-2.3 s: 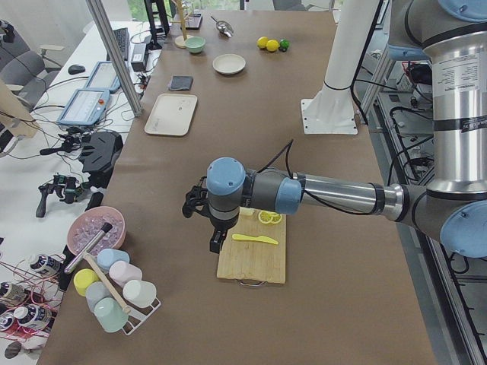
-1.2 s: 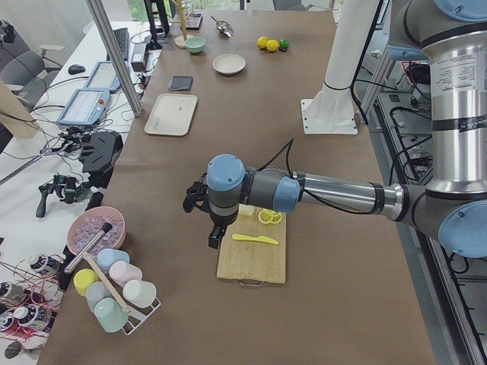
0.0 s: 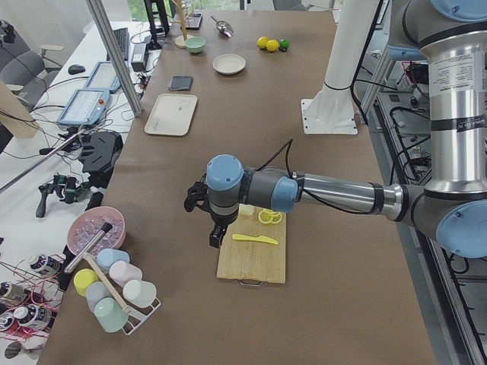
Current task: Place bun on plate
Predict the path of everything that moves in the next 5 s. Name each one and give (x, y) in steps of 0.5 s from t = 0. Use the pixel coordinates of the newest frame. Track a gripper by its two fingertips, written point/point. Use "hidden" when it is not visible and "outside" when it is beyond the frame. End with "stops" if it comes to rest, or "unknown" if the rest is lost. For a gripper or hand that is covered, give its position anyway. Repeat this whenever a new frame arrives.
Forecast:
round cream plate: (229, 64) (229, 64) (229, 64) (229, 64) (229, 64) (229, 64) (229, 64) (229, 64) (228, 65) (228, 67) (235, 75)
left gripper: (215, 247)/(218, 242) (214, 247)/(218, 241) (213, 246)/(217, 240) (214, 246)/(217, 241) (214, 247)/(218, 241) (215, 248)/(218, 242) (215, 249)/(218, 244) (214, 249)/(218, 244) (214, 249)/(218, 244) (214, 247)/(217, 242) (210, 226)/(213, 220)
right gripper: outside outside outside outside outside (233, 36)/(233, 34) (230, 51)/(230, 49) (228, 56)/(228, 54) (228, 57)/(228, 54) (228, 58)/(228, 55) (237, 67)/(237, 65)

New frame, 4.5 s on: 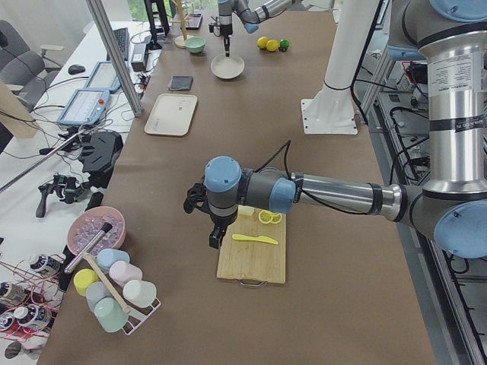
round cream plate: (228, 66) (235, 74) (243, 87) (248, 97) (248, 101) (248, 106) stops
small pale bun: (245, 209) (245, 209) (245, 209) (245, 209) (246, 209) (246, 209) (246, 200) (244, 163) (243, 126) (244, 112) (246, 111)
left gripper: (214, 249)/(218, 243) (211, 227)/(213, 222) (219, 220)/(221, 215) (227, 218)/(229, 212) (232, 216)/(235, 210) (238, 215)/(240, 208) (243, 205)/(244, 198) (242, 167)/(243, 161) (241, 129)/(242, 124) (242, 114)/(244, 111) (245, 114)/(247, 110)
right gripper: (228, 57)/(228, 55) (236, 66)/(236, 64) (245, 79)/(245, 77) (249, 88)/(249, 85) (248, 90)/(248, 87) (246, 92)/(247, 89) (244, 90)/(245, 87) (238, 73)/(240, 70) (233, 56)/(235, 54) (233, 48)/(234, 46) (235, 44)/(236, 42)

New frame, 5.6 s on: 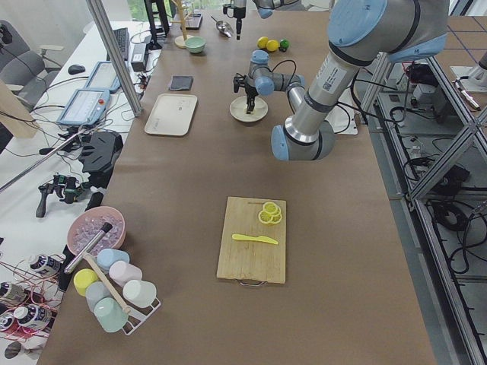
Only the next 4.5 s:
left gripper: (249, 113)/(250, 109) (237, 124)/(239, 119) (225, 134)/(227, 129) (205, 189)/(208, 184) (211, 226)/(215, 221) (217, 264)/(221, 258) (219, 274)/(223, 268) (220, 278)/(225, 272) stops
right gripper: (238, 40)/(239, 37) (236, 32)/(236, 29) (233, 24)/(234, 21) (232, 14)/(234, 12) (234, 13)/(235, 11) stops

